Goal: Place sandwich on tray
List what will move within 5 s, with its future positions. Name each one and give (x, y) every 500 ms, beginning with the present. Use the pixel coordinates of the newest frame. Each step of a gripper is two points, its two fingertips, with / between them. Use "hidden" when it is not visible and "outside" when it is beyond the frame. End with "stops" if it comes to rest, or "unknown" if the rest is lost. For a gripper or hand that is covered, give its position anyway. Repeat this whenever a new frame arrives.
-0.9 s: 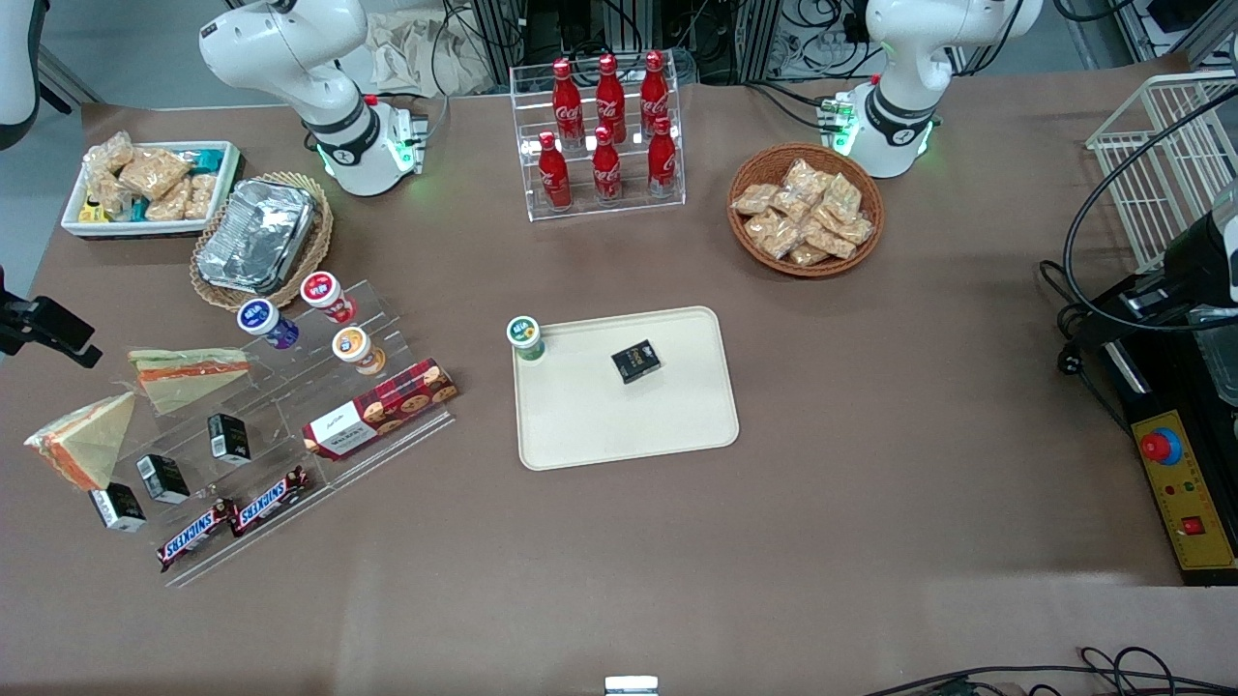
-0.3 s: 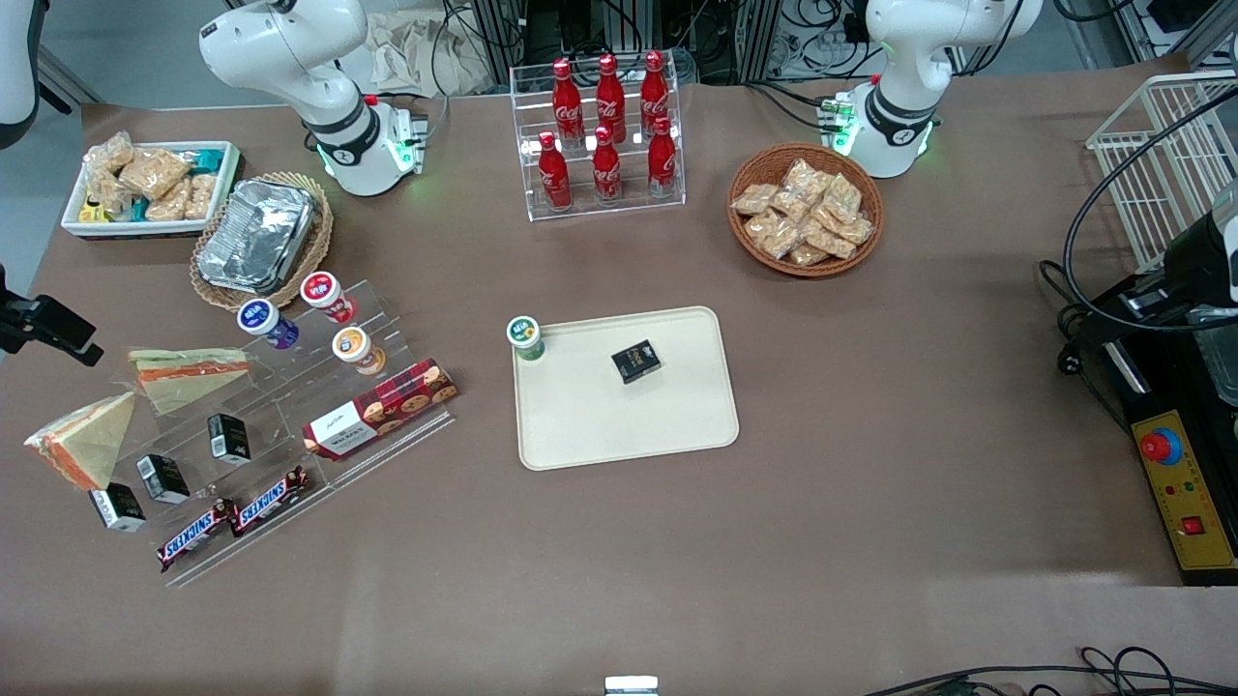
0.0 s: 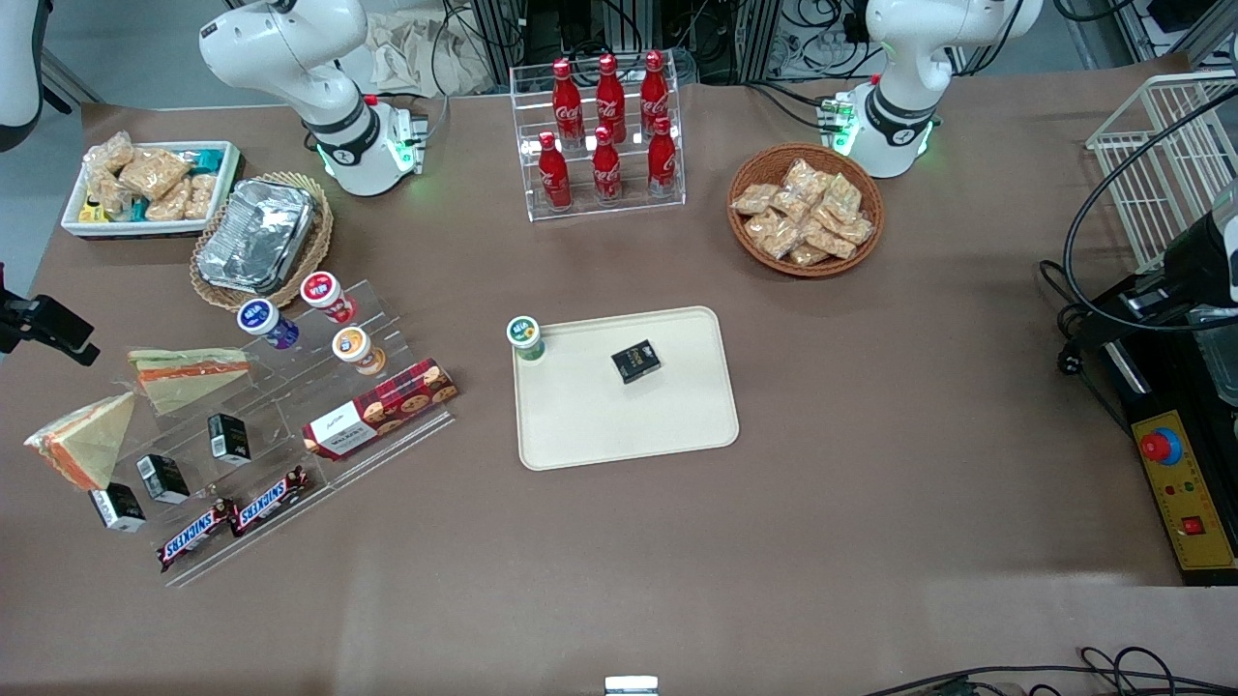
wrapped triangular sandwich: (85, 439) (85, 439) (85, 439) (85, 439) (85, 439) (85, 439) (86, 440) (88, 444) (80, 457) (91, 471) (295, 441)
gripper: (18, 346)/(91, 358) (8, 323)/(80, 337) outside outside outside/(57, 429) (15, 426)/(75, 428) (39, 428)/(96, 430) (74, 434)/(97, 435) (62, 451)/(75, 450) (85, 461)/(99, 456) (289, 437)/(300, 429)

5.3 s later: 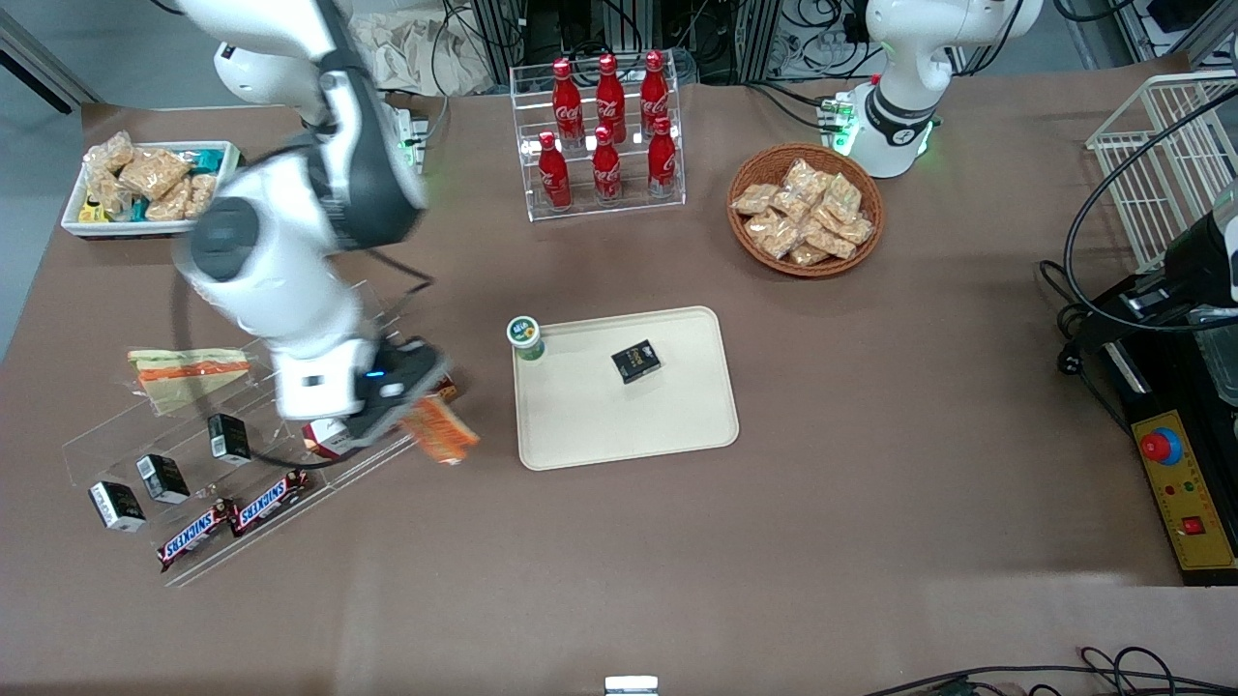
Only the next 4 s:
wrapped triangular sandwich: (429, 421) (568, 401) (638, 391) (616, 419) stops
gripper: (407, 417)/(418, 406) (543, 394)/(549, 386) (630, 390)/(632, 383) (611, 423)/(611, 416) (622, 437)/(620, 405) (593, 429)/(612, 378) (411, 451)/(458, 399) (190, 446)/(250, 411) (47, 381)/(116, 374)

